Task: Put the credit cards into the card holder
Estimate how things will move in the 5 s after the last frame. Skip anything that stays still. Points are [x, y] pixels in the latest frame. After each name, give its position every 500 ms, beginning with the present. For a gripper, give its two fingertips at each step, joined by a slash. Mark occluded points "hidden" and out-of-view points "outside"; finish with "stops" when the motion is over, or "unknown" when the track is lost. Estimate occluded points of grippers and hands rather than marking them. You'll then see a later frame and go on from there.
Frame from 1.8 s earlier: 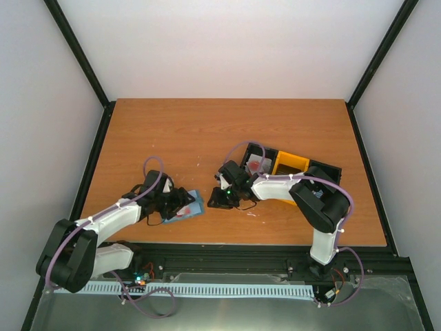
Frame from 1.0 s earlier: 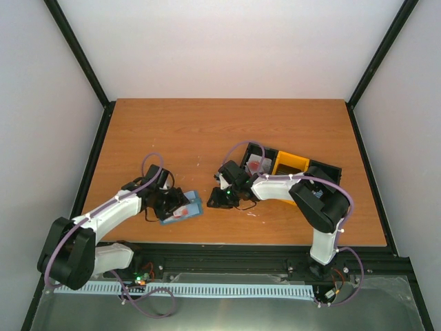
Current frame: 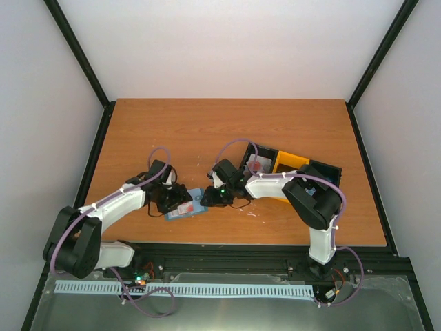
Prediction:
robot's left gripper: [178, 207]/[192, 199] [174, 206]/[185, 200] [180, 204]/[190, 199] [188, 201]/[197, 196] [173, 197]/[185, 191] [163, 214]/[176, 206] [164, 214]/[177, 206] [166, 212]/[178, 204] [167, 211]/[178, 204] stops
robot's right gripper: [201, 204]/[207, 204] [201, 204]/[207, 204] [201, 204]/[206, 204] [204, 204]/[209, 204] [199, 196]/[204, 195] [191, 202]/[196, 200] [200, 197]/[210, 194] [201, 197]/[208, 194] [203, 202]/[212, 199] [200, 203]/[210, 200] [199, 201]/[209, 198]

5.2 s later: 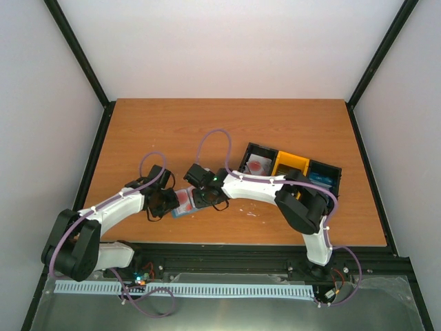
robot's left gripper: [170, 210]/[178, 205] [170, 209]/[178, 205] [171, 209]/[180, 204] [166, 209]/[176, 202] [158, 205]/[169, 197] [173, 183]/[185, 177] [176, 181]/[188, 175] stops
robot's right gripper: [199, 201]/[207, 199] [189, 201]/[198, 199] [184, 199]/[193, 198] [180, 204]/[189, 202] [182, 203]/[190, 201] [232, 161]/[244, 158] [248, 175]/[259, 168] [250, 177]/[258, 170] [255, 174]/[262, 168] [262, 170]/[265, 167] [258, 167]/[266, 162]

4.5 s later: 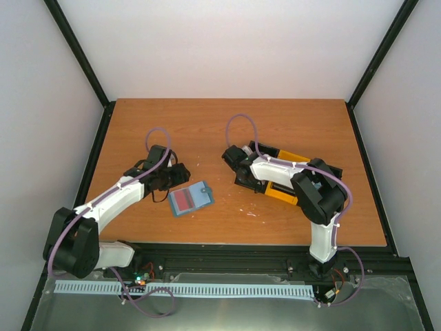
red credit card: hidden hidden [254, 172] [254, 171] [253, 170] [254, 169] [254, 168] [255, 168] [255, 167] stops
robot's right gripper: [262, 170]/[265, 167] [257, 166]/[266, 161] [253, 165]/[264, 159] [250, 166]/[264, 160] [251, 164]/[266, 156] [255, 164]/[267, 156] [263, 160]/[271, 153] [258, 164]/[268, 156] [259, 160]/[268, 152] [265, 156]/[271, 150] [269, 148]/[272, 145]

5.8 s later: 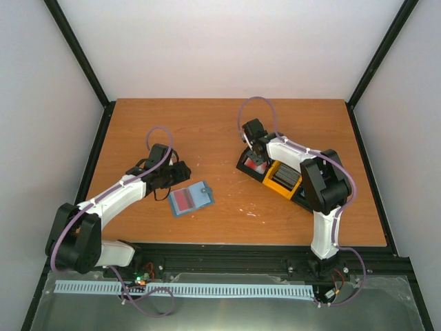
red credit card: [257, 163] [258, 163] [259, 161] [259, 160] [260, 160] [261, 159] [261, 159] [262, 159] [263, 157] [264, 155] [266, 153]
robot's right gripper: [259, 156]/[266, 150] [264, 154]/[269, 149] [269, 150]/[272, 147] [270, 148]/[272, 146] [268, 155]/[272, 149] [268, 147]/[268, 147] [266, 148]/[270, 144] [268, 153]/[273, 147] [271, 150]/[274, 146] [275, 147]/[275, 147] [278, 140]/[278, 140]

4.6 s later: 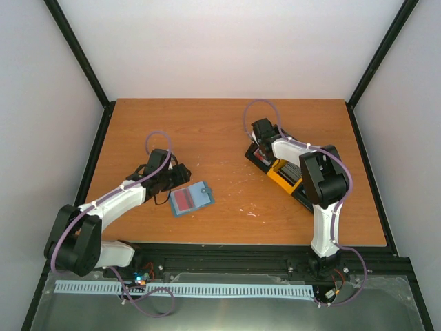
red credit card: [265, 154] [266, 153] [266, 153] [265, 154] [266, 153] [267, 151] [268, 149] [269, 149] stops
robot's right gripper: [275, 147]/[275, 147] [279, 139]/[279, 139] [271, 146]/[279, 139] [273, 148]/[279, 143] [272, 148]/[280, 141] [276, 145]/[280, 141] [281, 141]/[282, 140] [285, 140]/[287, 138] [286, 140]/[287, 139] [284, 136]/[284, 136] [280, 137]/[287, 131]

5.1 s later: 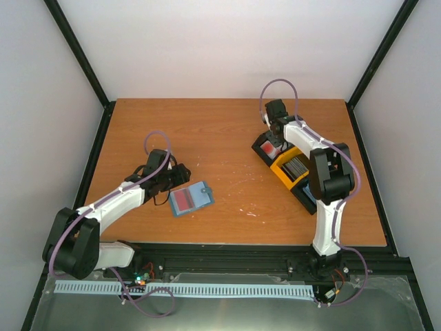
red credit card: [271, 147] [271, 147] [271, 147] [272, 146] [275, 131] [248, 150] [214, 174] [196, 188] [197, 190] stops
robot's left gripper: [177, 178]/[190, 172] [177, 179]/[190, 174] [177, 180]/[190, 174] [177, 180]/[190, 174] [177, 176]/[192, 170] [172, 174]/[192, 166] [170, 196]/[183, 189] [172, 204]/[178, 200] [174, 202]/[179, 199] stops
robot's right gripper: [279, 139]/[287, 133] [280, 141]/[287, 136] [286, 139]/[290, 136] [288, 136]/[289, 136] [288, 115]/[288, 114] [251, 149]/[251, 149] [209, 167]/[209, 167] [194, 186]/[194, 186] [197, 189]/[197, 189] [198, 188]/[198, 188] [194, 191]/[194, 191]

